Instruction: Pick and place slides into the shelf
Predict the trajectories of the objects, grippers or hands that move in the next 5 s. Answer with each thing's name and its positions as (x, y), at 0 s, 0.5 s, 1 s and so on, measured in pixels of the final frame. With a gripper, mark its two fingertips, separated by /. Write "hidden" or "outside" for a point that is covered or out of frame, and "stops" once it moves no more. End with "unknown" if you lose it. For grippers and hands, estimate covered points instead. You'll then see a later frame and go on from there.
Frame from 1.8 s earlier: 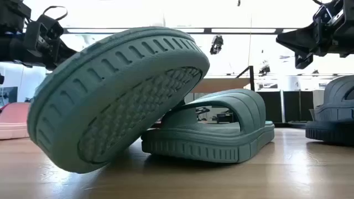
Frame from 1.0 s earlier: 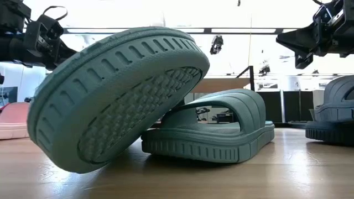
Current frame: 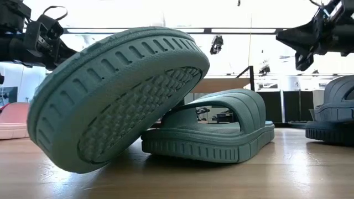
dark blue slide sandal: (340, 104) (340, 104) (340, 104) (340, 104) (339, 103) (326, 92) (275, 68) (239, 85) (234, 110) (249, 117) (248, 121)
robot's right gripper: (276, 38)/(275, 39) (279, 34)/(279, 36) (333, 63)/(333, 73) outside outside (346, 89)/(346, 90) (247, 53)/(247, 53) (205, 76)/(205, 77) (220, 100)/(222, 103) (220, 107)/(229, 114) (214, 83)/(223, 87)

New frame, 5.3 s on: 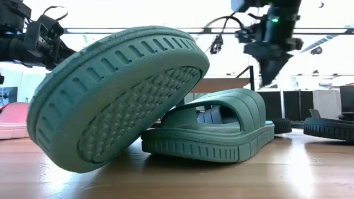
green slide sandal: (118, 98) (118, 98) (94, 94) (72, 90) (74, 91) (74, 91) (71, 91) (58, 96) (49, 108) stops
green slide sandal: (210, 128) (210, 128) (197, 129) (185, 130) (185, 130) (185, 130) (184, 129) (181, 111) (202, 38) (206, 58) (210, 68)
robot's right gripper: (267, 86)/(270, 84) (274, 112)/(274, 112) (269, 129)/(269, 129) (228, 89)/(228, 89) (216, 52)/(216, 57) (207, 71)/(210, 99) (199, 73)/(202, 100) (201, 63)/(201, 64) (181, 25)/(182, 25) (199, 47)/(200, 47) (204, 60)/(204, 60)

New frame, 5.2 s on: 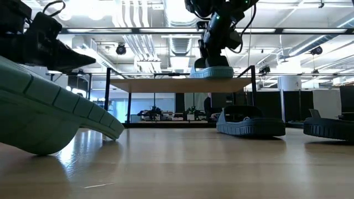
green slide sandal: (49, 108) (49, 108) (49, 108) (49, 108) (49, 108) (48, 104) (47, 96) (129, 116) (190, 133) stops
green slide sandal: (212, 71) (214, 71) (218, 71) (217, 70) (202, 72) (196, 72) stops
robot's left gripper: (94, 66)/(94, 66) (97, 39)/(97, 39) (93, 21)/(93, 21) (89, 12)/(89, 12) (59, 50)/(59, 50) (26, 75)/(26, 75) (27, 105)/(27, 105) (58, 69)/(58, 69) (100, 45)/(99, 44) (171, 62)/(158, 32) (168, 93)/(160, 67)
robot's right gripper: (204, 62)/(204, 62) (202, 62)/(204, 68) (199, 60)/(204, 68) (199, 54)/(205, 61) (200, 42)/(208, 48) (194, 35)/(203, 40) (187, 18)/(197, 24) (192, 14)/(203, 21) outside/(218, 3) outside/(262, 4) outside

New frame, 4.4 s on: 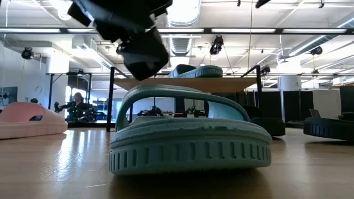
green slide sandal: (190, 133) (190, 133) (190, 133) (186, 116) (178, 74) (169, 32) (163, 20) (157, 16) (152, 11) (160, 13) (142, 4)
robot's left gripper: (164, 59)/(152, 34) (167, 100)/(157, 74) (161, 103)/(155, 84) (138, 109)/(124, 81) (129, 92)/(129, 90) (176, 5)/(176, 5) outside outside outside outside outside
robot's right gripper: outside/(257, 7) outside outside outside outside outside outside outside outside outside outside

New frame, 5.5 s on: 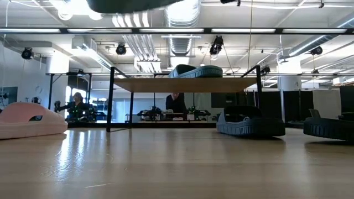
green slide sandal: (135, 3) (136, 3) (141, 7) (136, 6) (137, 6) (139, 7) (136, 18) (132, 28) (131, 39) (140, 53) (148, 67)
robot's left gripper: outside outside outside outside outside outside (165, 3)/(165, 3) (162, 9)/(162, 9) (138, 38)/(138, 38) (132, 38)/(132, 38) (137, 66)/(137, 66)
robot's right gripper: outside outside outside outside outside outside outside outside outside outside/(269, 3) outside/(272, 6)

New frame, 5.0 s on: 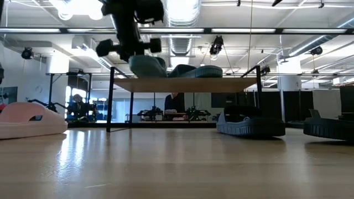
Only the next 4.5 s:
green slide sandal: (148, 67) (166, 70) (170, 67) (176, 69) (171, 66) (170, 65) (179, 65) (179, 66) (178, 67) (181, 68)
green slide sandal: (196, 72) (210, 72) (217, 72) (224, 72) (228, 71) (233, 71) (241, 71) stops
wooden shelf with black frame: (185, 94) (198, 94) (207, 94) (209, 94) (210, 94) (215, 94) (223, 94) stops
robot's left gripper: (137, 66)/(137, 66) (157, 74)/(159, 74) (160, 62)/(162, 62) (165, 74)/(166, 74) (165, 69)/(166, 69) (162, 73)/(164, 73) (175, 70)/(177, 69) (180, 66)/(182, 66) (175, 74)/(176, 73) (174, 68)/(175, 68)
robot's right gripper: outside/(272, 6) (254, 2)/(265, 9) (235, 46)/(239, 48) (225, 60)/(225, 60) (223, 75)/(223, 75) (223, 61)/(223, 61) (204, 45)/(204, 45) (201, 55)/(201, 55) (201, 71)/(201, 71) (193, 61)/(193, 61)

